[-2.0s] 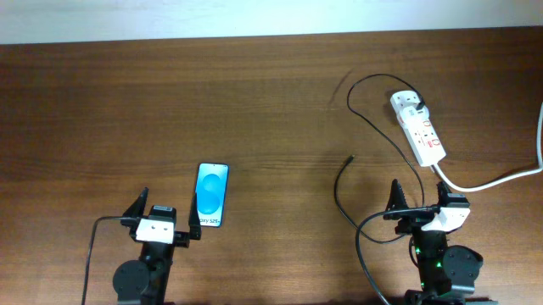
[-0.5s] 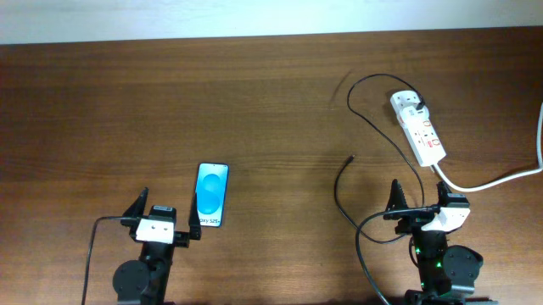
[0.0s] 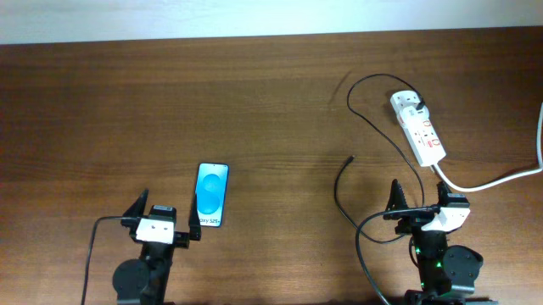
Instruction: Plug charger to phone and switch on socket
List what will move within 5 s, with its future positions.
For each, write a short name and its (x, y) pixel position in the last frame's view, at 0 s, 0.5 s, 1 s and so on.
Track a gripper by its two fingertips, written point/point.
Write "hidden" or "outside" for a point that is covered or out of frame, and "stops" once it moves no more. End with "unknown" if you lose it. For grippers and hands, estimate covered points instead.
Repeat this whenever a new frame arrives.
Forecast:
robot's left gripper: (148, 190)/(194, 196) (121, 189)/(177, 195) (134, 142)/(188, 154) (163, 158)/(206, 160) (182, 183)/(222, 186) (180, 196)/(219, 198) (190, 197)/(227, 201) (185, 199)/(223, 199) (191, 200)/(228, 201) (196, 200)/(223, 201) (198, 187)/(226, 188)

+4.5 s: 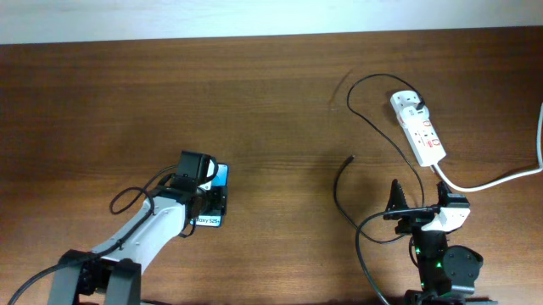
blue-screen Galaxy phone: (210, 195) (214, 192) (219, 189) (223, 187) (228, 190) (242, 190) (254, 184) (264, 178) (263, 171) (246, 158) (245, 148)
robot's left gripper: (196, 200)/(223, 201) (198, 187)/(226, 188) (209, 188)/(237, 186) (210, 195)/(238, 187) (211, 196)/(238, 187) (225, 200)/(250, 183) (248, 198)/(268, 177) (257, 189)/(277, 168) (260, 185)/(279, 165) (233, 171)/(255, 152) (232, 159)/(251, 138)
robot's right gripper: (396, 181)/(439, 183) (396, 181)/(439, 183) (396, 181)/(439, 183) (396, 181)/(439, 183) (396, 181)/(439, 183) (396, 181)/(439, 183) (396, 181)/(439, 183) (347, 216)/(366, 199) (336, 246)/(345, 221) (342, 218)/(358, 203) (295, 188)/(319, 170)

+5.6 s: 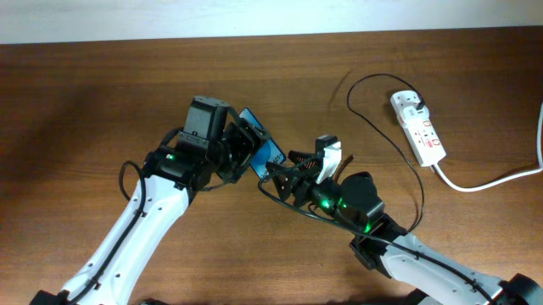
blue-screen Galaxy phone: (258, 144) (266, 143) (273, 143) (276, 139) (279, 135) (274, 146) (265, 165) (256, 180) (248, 174) (242, 168) (231, 164)
robot's left gripper: (251, 159)/(267, 135) (264, 158)/(282, 135) (270, 157)/(287, 135) (269, 155)/(286, 132) (265, 147)/(291, 119) (150, 217)/(186, 191) (198, 215)/(216, 176) (241, 186)/(250, 157) (238, 176)/(241, 163) (241, 167)/(242, 162) (219, 154)/(219, 153)
robot's right gripper: (269, 164)/(290, 154) (273, 159)/(289, 153) (279, 155)/(285, 153) (284, 150)/(284, 150) (283, 148)/(283, 148) (276, 168)/(276, 169) (270, 186)/(270, 187) (262, 187)/(262, 187) (263, 180)/(263, 181) (264, 176)/(264, 177) (266, 173)/(265, 191)

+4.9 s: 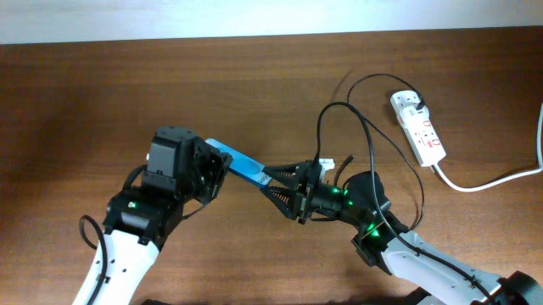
blue-screen Galaxy phone: (238, 163) (210, 168) (213, 170) (213, 169) (216, 164) (234, 151) (232, 142) stops
black charger cable: (382, 161) (382, 161) (382, 161) (381, 164) (376, 173) (356, 172) (337, 168) (333, 168) stops
robot's left gripper: (229, 158)/(229, 158) (204, 161)/(204, 161) (209, 162)/(209, 162) (212, 162)/(212, 162) (212, 155)/(212, 155) (230, 140)/(230, 140) (228, 132)/(228, 132) stops
robot's right gripper: (265, 171)/(262, 188) (304, 166)/(321, 176) (345, 164)/(357, 173) (345, 167)/(345, 167) (334, 207)/(335, 207) (308, 228)/(308, 228) (270, 205)/(270, 205) (262, 206)/(262, 206) (265, 197)/(265, 197) (267, 193)/(267, 193) (259, 186)/(259, 185)

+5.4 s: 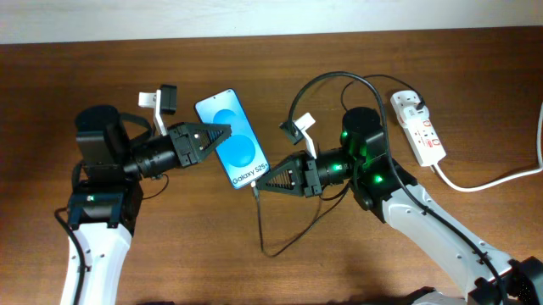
blue-screen Galaxy phone: (232, 138) (167, 119) (151, 134) (142, 148) (145, 150) (158, 156) (182, 159) (214, 145) (212, 137) stops
black charger cable: (328, 166) (311, 169) (311, 169) (309, 169) (311, 170) (324, 170) (327, 174) (335, 172) (331, 168) (327, 166) (327, 165)
robot's left gripper: (228, 129)/(229, 129) (163, 114)/(163, 114) (147, 128)/(147, 128) (137, 143)/(137, 143) (138, 144)/(138, 144) (152, 148)/(152, 148) (177, 150)/(177, 150) (208, 136)/(208, 136) (206, 128)/(207, 127) stops
robot's right gripper: (258, 185)/(258, 184) (250, 186)/(262, 179) (222, 164)/(240, 168) (216, 171)/(233, 177) (214, 174)/(220, 177) (230, 196)/(230, 196) (247, 228)/(247, 228) (271, 221)/(271, 221) (257, 197)/(257, 197) (246, 196)/(246, 196) (245, 194)/(245, 194)

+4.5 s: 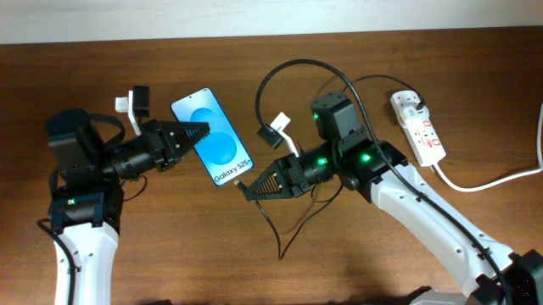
blue-screen Galaxy phone: (212, 137) (211, 136) (209, 135) (206, 131) stops
black charger cable: (327, 166) (327, 165) (325, 163) (320, 160) (319, 159) (323, 162) stops
robot's left gripper: (206, 127)/(206, 127) (206, 127)/(206, 127) (206, 127)/(206, 127) (196, 120)/(196, 120) (202, 120)/(202, 120) (199, 123)/(199, 123) stops
robot's right gripper: (246, 196)/(246, 196) (245, 194)/(245, 194) (248, 189)/(248, 189) (239, 176)/(239, 176) (232, 181)/(232, 181) (244, 181)/(244, 180) (245, 192)/(246, 192) (243, 191)/(243, 191) (241, 189)/(242, 189) (237, 190)/(237, 189) (237, 187)/(237, 187)

